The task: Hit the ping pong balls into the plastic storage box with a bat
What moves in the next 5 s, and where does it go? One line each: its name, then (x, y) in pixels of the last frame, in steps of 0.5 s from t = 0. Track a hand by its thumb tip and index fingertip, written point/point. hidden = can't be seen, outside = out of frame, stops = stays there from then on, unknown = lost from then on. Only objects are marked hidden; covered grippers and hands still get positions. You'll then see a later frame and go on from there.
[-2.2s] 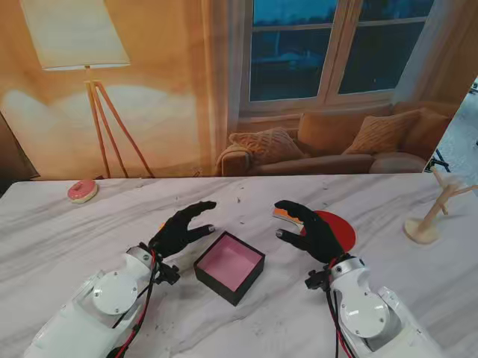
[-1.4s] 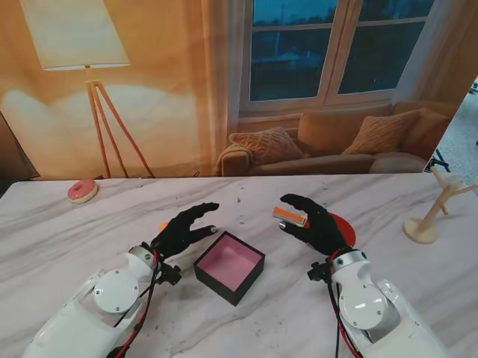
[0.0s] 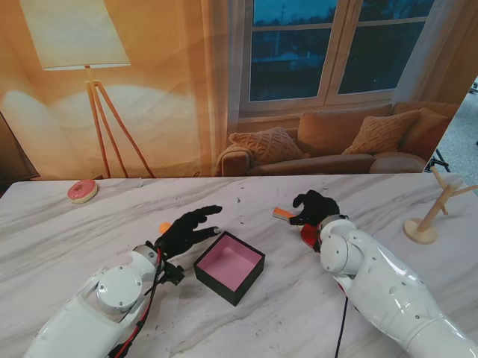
red and black ping pong bat: (320, 230) (320, 230) (320, 230) (320, 230) (321, 231) (321, 231) (319, 225) (315, 223) (306, 222) (301, 232) (298, 241)
right robot hand: (289, 221)/(294, 206) (292, 227)/(297, 208) (289, 230)/(294, 210) (289, 229)/(295, 209) (288, 228)/(294, 210) (289, 226)/(294, 208) (294, 217)/(300, 201) (299, 208)/(306, 193) (300, 204)/(310, 188) (298, 215)/(308, 200) (298, 225)/(309, 211)

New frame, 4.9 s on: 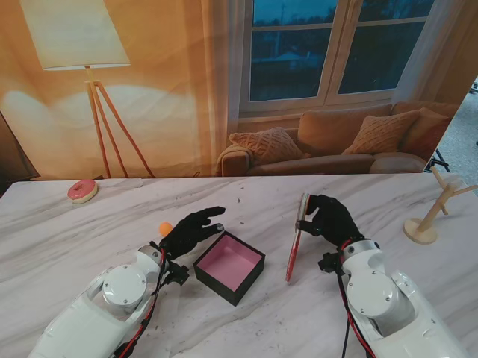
red and black ping pong bat: (297, 240) (302, 244) (306, 245) (307, 245) (305, 244) (301, 243) (300, 243) (303, 245) (310, 248) (311, 248) (307, 246)
right robot hand: (297, 225)/(307, 210) (305, 228)/(314, 214) (313, 232)/(310, 217) (316, 239)/(307, 219) (312, 239)/(304, 212) (305, 234)/(295, 213) (301, 232)/(293, 218) (300, 233)/(298, 223) (307, 239)/(307, 230) (308, 242)/(305, 232) (304, 239)/(303, 231)

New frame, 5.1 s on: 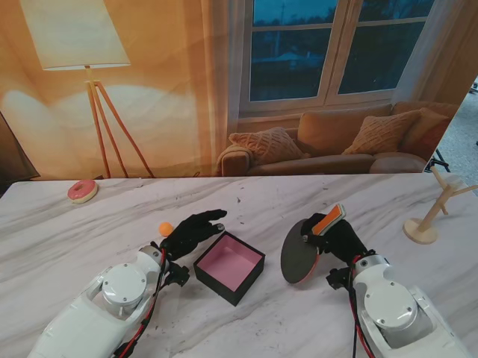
red and black ping pong bat: (306, 245) (299, 237) (290, 235) (283, 236) (281, 237) (279, 239) (279, 239) (279, 239) (277, 240) (279, 240) (283, 237)
orange ping pong ball: (166, 229) (166, 229) hidden hidden (166, 229) (166, 229) (167, 227) (167, 225) (166, 221) (168, 210) (183, 193)
left robot hand: (224, 227)/(226, 212) (223, 227)/(226, 212) (211, 226)/(215, 209) (192, 225)/(196, 207) (174, 229)/(180, 212) (169, 234)/(176, 219) (173, 234)/(179, 224) (170, 233)/(177, 228) (169, 231)/(176, 225) (173, 219)/(179, 213) (189, 203)/(195, 196)
right robot hand: (303, 238)/(302, 231) (297, 227)/(297, 222) (291, 227)/(290, 221) (285, 228)/(283, 222) (283, 230)/(281, 224) (282, 230)/(280, 225) (282, 230)/(281, 225) (281, 230)/(280, 225) (279, 230)/(278, 225) (280, 229)/(280, 224) (285, 226)/(285, 221)

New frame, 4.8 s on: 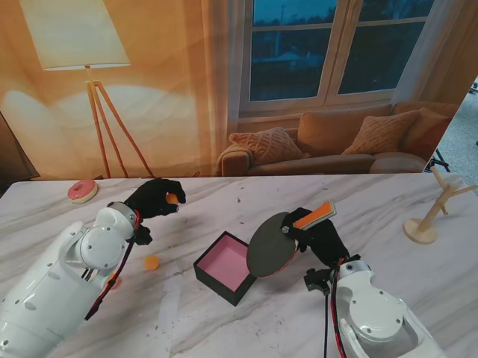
red and black ping pong bat: (282, 239) (286, 232) (299, 231) (311, 233) (311, 242) (308, 242) (306, 241) (302, 240) (302, 238) (306, 236) (309, 235)
orange ping pong ball: (173, 199) (199, 184) (225, 186) (249, 186) (262, 183) (271, 184) (274, 187) (255, 221) (217, 264) (212, 269) (211, 269)
left robot hand: (178, 209)/(184, 201) (206, 194)/(213, 187) (232, 195)/(239, 188) (257, 197)/(264, 189) (270, 193)/(278, 186) (279, 195)/(287, 188) (282, 198)/(290, 192) (285, 209)/(292, 204) (278, 213)/(285, 205) (246, 216)/(254, 206) (203, 231)/(211, 217)
right robot hand: (283, 229)/(283, 224) (288, 221)/(288, 216) (300, 220)/(301, 215) (311, 224)/(312, 218) (312, 233)/(314, 227) (311, 231)/(312, 225) (308, 231)/(309, 225) (304, 230)/(306, 224) (304, 227)/(306, 221) (309, 226)/(310, 220) (311, 224)/(313, 218)

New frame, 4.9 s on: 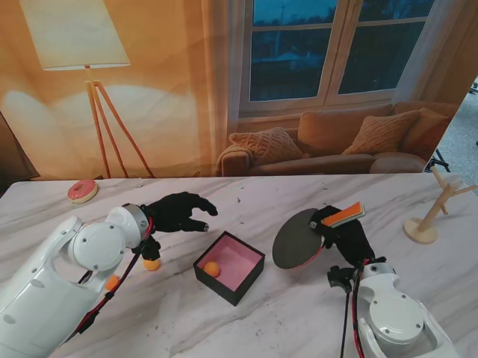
red and black ping pong bat: (308, 235) (311, 234) (311, 233) (312, 233) (312, 233) (312, 232) (310, 230) (305, 228) (300, 228) (300, 228) (307, 229)
orange ping pong ball: (151, 263) (151, 263) (151, 263) (152, 261) (153, 259) (154, 257) (153, 254) (157, 244) (167, 228) (181, 213) (202, 198)
left robot hand: (208, 227)/(216, 215) (183, 249)/(190, 230) (169, 263)/(173, 242) (162, 264)/(168, 250) (157, 266)/(165, 257) (157, 266)/(165, 260) (156, 264)/(164, 257) (160, 254)/(168, 248) (170, 237)/(178, 231) (185, 222)/(193, 215) (206, 208)/(214, 200)
right robot hand: (311, 225)/(312, 219) (313, 224)/(314, 218) (314, 222)/(315, 216) (314, 223)/(316, 217) (314, 223)/(316, 217) (314, 222)/(316, 216) (312, 220)/(314, 214) (307, 217)/(309, 211) (302, 218)/(303, 212) (301, 218)/(303, 212) (308, 218)/(309, 212)

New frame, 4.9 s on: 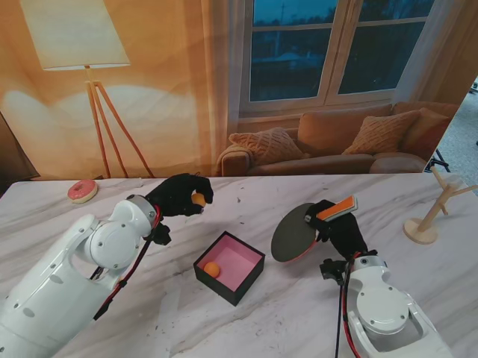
red and black ping pong bat: (304, 228) (317, 230) (321, 237) (322, 240) (320, 241) (315, 239) (306, 234) (300, 228) (304, 227) (308, 228) (308, 230)
orange ping pong ball: (211, 269) (211, 269) (211, 269) (211, 269) (211, 269) (211, 269) (211, 269) (213, 271) (227, 274) (243, 276) (243, 276)
orange ping pong ball: (198, 201) (217, 187) (234, 179) (245, 174) (252, 175) (258, 180) (265, 189) (254, 226) (232, 262) (227, 260) (227, 257)
left robot hand: (202, 210)/(210, 203) (222, 197)/(230, 189) (239, 189)/(247, 181) (250, 184)/(258, 176) (258, 186)/(266, 177) (264, 189)/(273, 181) (270, 198)/(280, 191) (273, 206)/(285, 198) (265, 207)/(276, 198) (239, 213)/(248, 204) (202, 232)/(209, 219)
right robot hand: (305, 218)/(307, 212) (317, 220)/(318, 214) (320, 227)/(323, 221) (322, 229)/(325, 223) (320, 230)/(322, 224) (316, 228)/(318, 222) (308, 222)/(310, 216) (303, 217)/(305, 211) (307, 216)/(309, 210) (311, 216)/(313, 211) (310, 219)/(312, 213)

